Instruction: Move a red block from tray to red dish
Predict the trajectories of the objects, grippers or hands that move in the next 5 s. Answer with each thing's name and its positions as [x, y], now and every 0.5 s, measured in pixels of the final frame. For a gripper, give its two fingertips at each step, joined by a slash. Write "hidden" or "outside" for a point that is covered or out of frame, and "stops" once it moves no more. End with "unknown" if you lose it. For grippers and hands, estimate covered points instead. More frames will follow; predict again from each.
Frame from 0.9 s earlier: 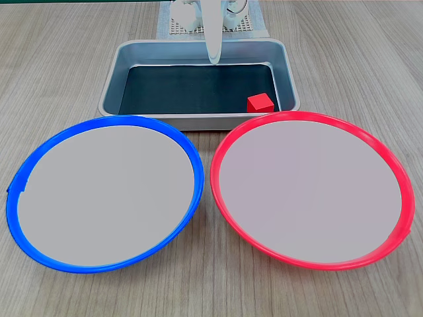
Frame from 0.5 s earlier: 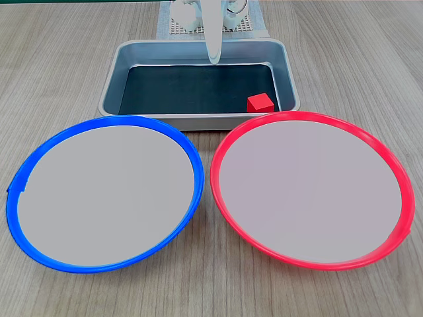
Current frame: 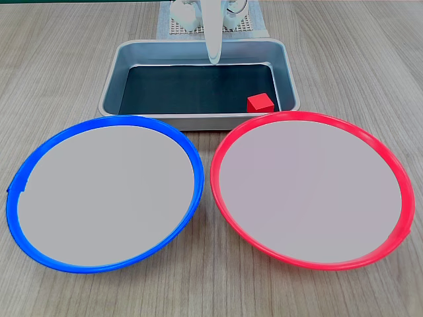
red block: [260, 106] [260, 106] [260, 106] [260, 106] [258, 99] [248, 64] [262, 25] [304, 158] [318, 213] stops
white robot gripper: [214, 63]/[214, 61] [211, 63]/[210, 60] [213, 63]/[223, 61] [233, 97]/[271, 92] [238, 97]/[273, 91] [231, 66]/[262, 61] [247, 30]/[276, 27] [287, 159]/[324, 163] [286, 156]/[305, 154] [211, 75]/[211, 71] [215, 63]/[215, 61]

